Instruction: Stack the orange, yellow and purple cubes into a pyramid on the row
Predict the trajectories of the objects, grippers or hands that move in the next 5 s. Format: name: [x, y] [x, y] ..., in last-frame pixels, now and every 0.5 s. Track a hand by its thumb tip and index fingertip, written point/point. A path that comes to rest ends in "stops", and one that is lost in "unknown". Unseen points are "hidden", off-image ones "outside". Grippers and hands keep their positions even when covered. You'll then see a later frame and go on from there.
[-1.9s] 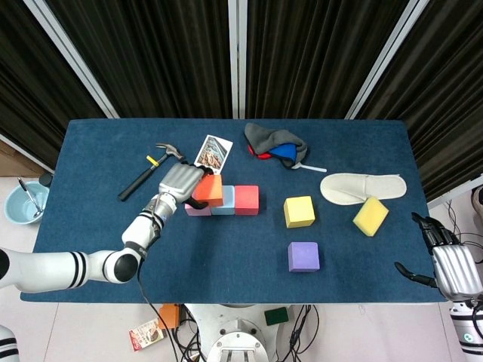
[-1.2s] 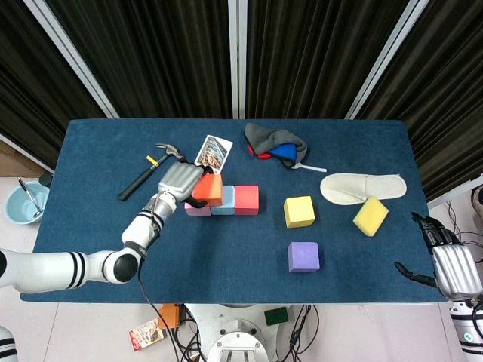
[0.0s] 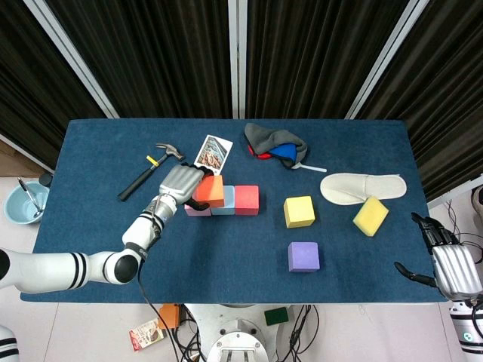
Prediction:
yellow cube: [299, 212] [299, 212] [299, 212] [299, 212] [296, 209] [276, 186] [246, 186] [245, 189] [241, 190] [238, 190] [236, 191]
left hand: [209, 206]/[213, 173] [201, 205]/[208, 168] [158, 207]/[162, 166] [134, 216]/[135, 174] [133, 218]/[134, 175] [130, 220]/[133, 179] [129, 225]/[132, 184] [131, 228]/[135, 187] stops
right hand: [395, 263]/[411, 213] [387, 261]/[399, 212] [344, 241]/[337, 195] [316, 224]/[300, 184] [306, 220]/[295, 188] [285, 199]/[276, 166] [253, 198]/[245, 164] [251, 201]/[244, 166] [246, 201]/[240, 167] [243, 202]/[236, 168] [242, 203]/[235, 168]

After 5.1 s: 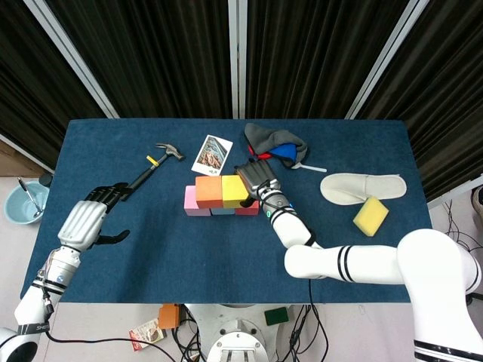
left hand: [129, 231]/[134, 190] [130, 231]/[134, 190] [131, 231]/[134, 190] [132, 231]/[135, 190] [134, 231]/[139, 190] [134, 231]/[138, 190] [131, 230]/[134, 190] [128, 231]/[131, 191] [127, 229]/[130, 190] [129, 229]/[134, 191] [135, 230]/[143, 194]
right hand: [241, 203]/[235, 168] [241, 203]/[235, 168] [241, 203]/[234, 168] [242, 206]/[231, 166] [245, 208]/[235, 167] [245, 207]/[235, 165] [256, 203]/[246, 158] [274, 195]/[265, 152] [259, 196]/[248, 154] [256, 194]/[244, 152] [267, 196]/[254, 152]

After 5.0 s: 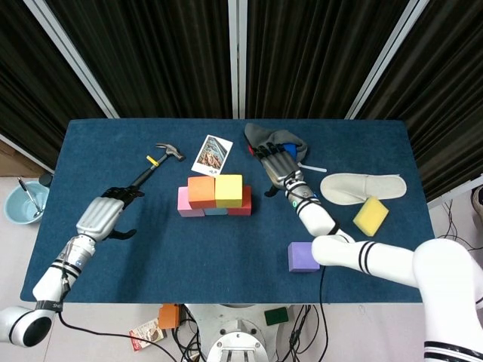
purple cube: [303, 256] [303, 256] [303, 256] [301, 252] [276, 219] [244, 194] [217, 185] [210, 181] stops
left hand: [136, 230]/[144, 195] [129, 226]/[134, 189] [128, 229]/[131, 192] [129, 232]/[133, 194] [131, 237]/[135, 199] [129, 239]/[133, 201] [126, 240]/[128, 202] stops
right hand: [265, 194]/[252, 150] [302, 234]/[285, 183] [325, 280]/[308, 229] [309, 270]/[294, 231] [283, 235]/[269, 200] [252, 208]/[236, 173] [226, 198]/[207, 163] [218, 193]/[199, 159] stops

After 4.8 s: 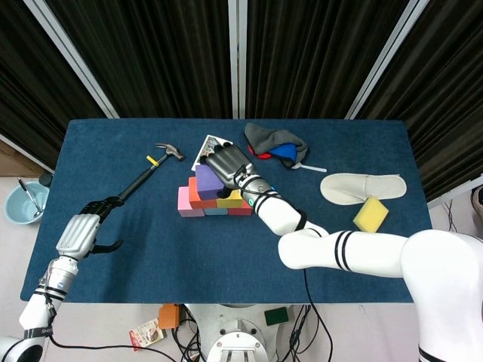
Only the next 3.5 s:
left hand: [123, 241]/[125, 203] [123, 241]/[125, 203] [123, 241]/[125, 203] [124, 241]/[125, 203] [124, 241]/[125, 204] [124, 241]/[125, 204] [119, 238]/[121, 201] [77, 233]/[72, 195]
right hand: [218, 194]/[200, 159] [219, 195]/[197, 157] [218, 192]/[199, 156] [219, 192]/[200, 156] [220, 193]/[201, 157] [221, 195]/[199, 154] [227, 193]/[204, 144] [312, 186]/[303, 135]

